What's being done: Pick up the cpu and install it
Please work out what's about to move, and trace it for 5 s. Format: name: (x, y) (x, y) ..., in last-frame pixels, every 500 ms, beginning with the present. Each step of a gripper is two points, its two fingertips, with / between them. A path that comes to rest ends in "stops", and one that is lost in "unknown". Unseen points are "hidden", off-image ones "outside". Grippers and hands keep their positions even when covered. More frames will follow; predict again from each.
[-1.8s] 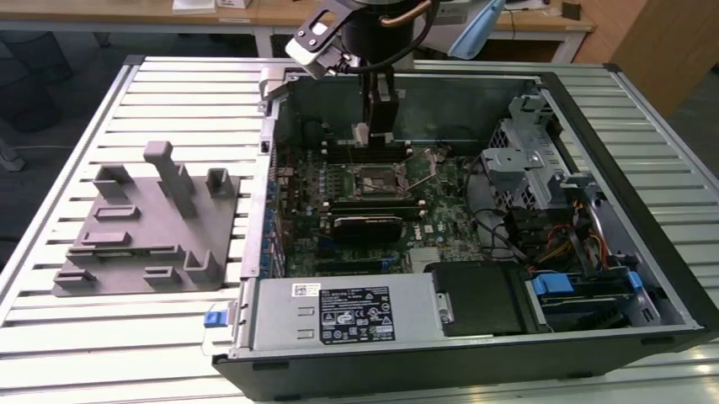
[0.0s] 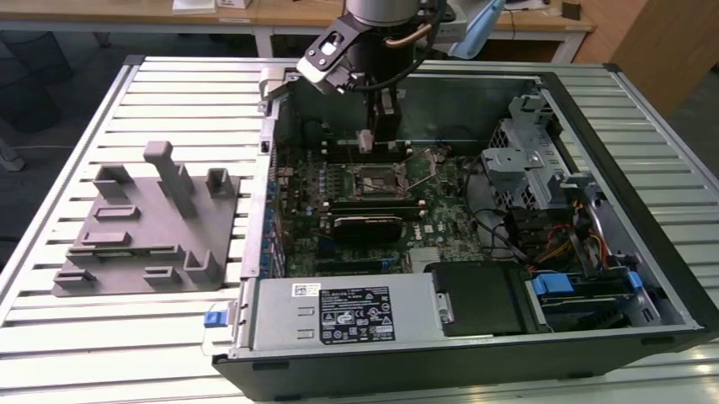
silver square CPU: (376, 139) (377, 141) (378, 143) (379, 145) (380, 147) (380, 148) (380, 151) (380, 154) (381, 156) stops
gripper: (378, 158)/(374, 137) (380, 160)/(376, 140) (381, 163)/(376, 142) (381, 164)/(376, 143) (381, 164)/(376, 143) (380, 165)/(376, 144) (381, 168)/(377, 148) (383, 171)/(378, 150) (382, 173)/(378, 153) stops

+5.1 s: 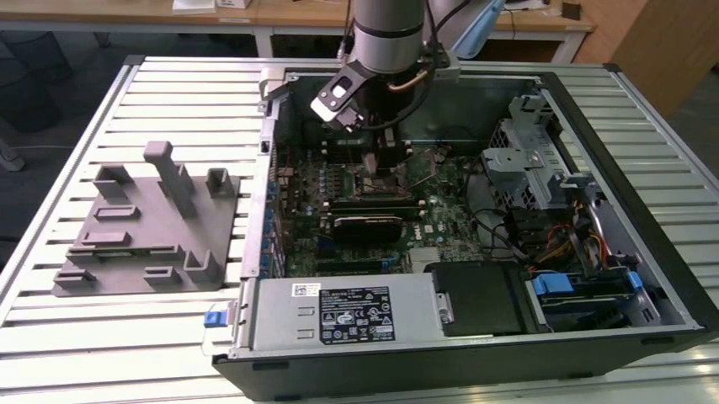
silver square CPU: (380, 163) (380, 166) (380, 168) (380, 171) (380, 173) stops
gripper: (381, 179)/(378, 159) (381, 182)/(377, 163) (380, 184)/(377, 164) (380, 186)/(377, 167) (380, 188)/(377, 169) (379, 191)/(377, 171) stops

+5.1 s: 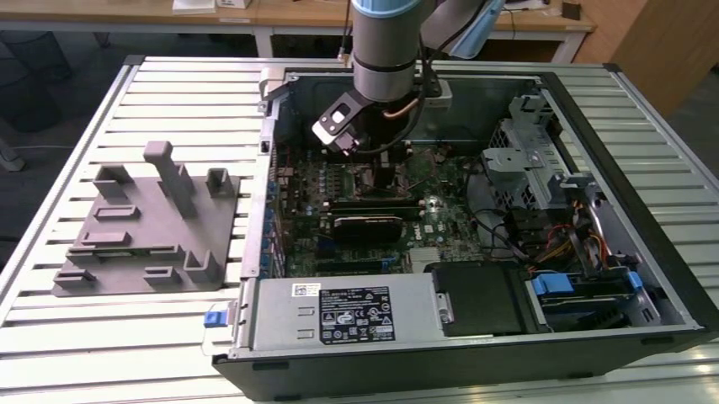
gripper: (378, 194)/(376, 175) (378, 195)/(376, 175) (378, 195)/(376, 175) (378, 195)/(376, 175) (378, 196)/(376, 173) (379, 193)/(376, 170) (379, 187)/(377, 171) (378, 179)/(378, 173) (378, 172)/(378, 172) (379, 169)/(379, 169) (379, 166)/(379, 165)

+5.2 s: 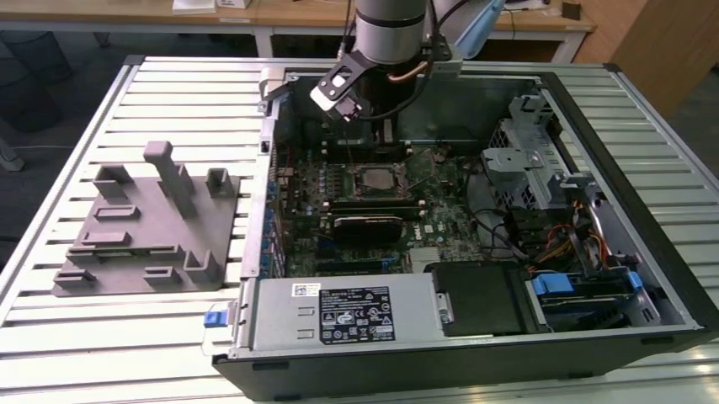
gripper: (379, 165)/(379, 164) (380, 162)/(379, 161) (381, 160)/(381, 160) (387, 160)/(387, 160) (388, 159)/(388, 159) (389, 156)/(389, 156) (395, 157)/(395, 156) (404, 157)/(404, 157) stops

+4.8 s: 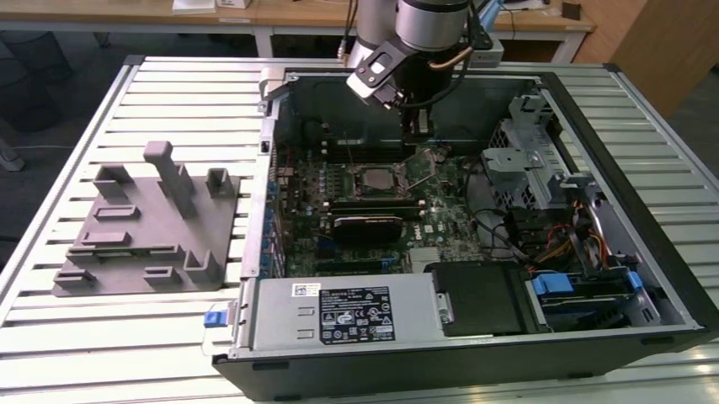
gripper: (406, 157)/(406, 157) (408, 157)/(408, 157) (411, 157)/(411, 157) (414, 158)/(414, 157) (417, 158)/(417, 158) (419, 158)/(419, 158) (423, 158)/(423, 158) (426, 158)/(426, 157) (430, 158)/(430, 157) stops

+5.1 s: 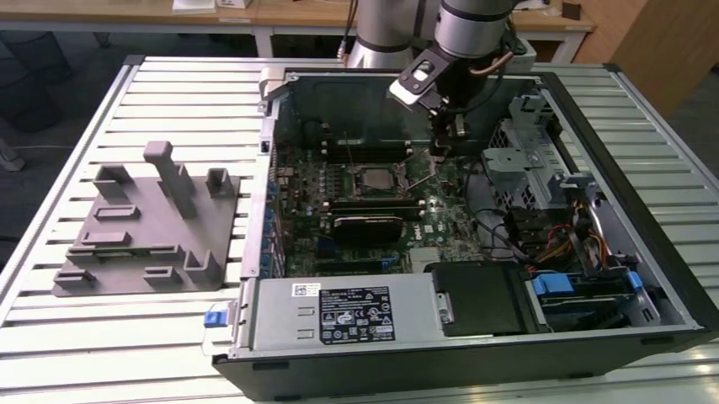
metal CPU socket retention frame: (418, 168) (418, 168) (418, 168) (418, 168) (416, 168) (414, 167) (411, 167) (409, 166) (403, 169) (396, 172) (389, 175)
gripper: (434, 158)/(434, 158) (437, 159)/(437, 159) (439, 159)/(438, 159) (440, 160)/(440, 159) (440, 162)/(440, 161) (439, 164)/(439, 163) (431, 164)/(431, 163) (425, 164)/(425, 164) (424, 163)/(424, 163) (421, 163)/(421, 163) (415, 163)/(414, 163)

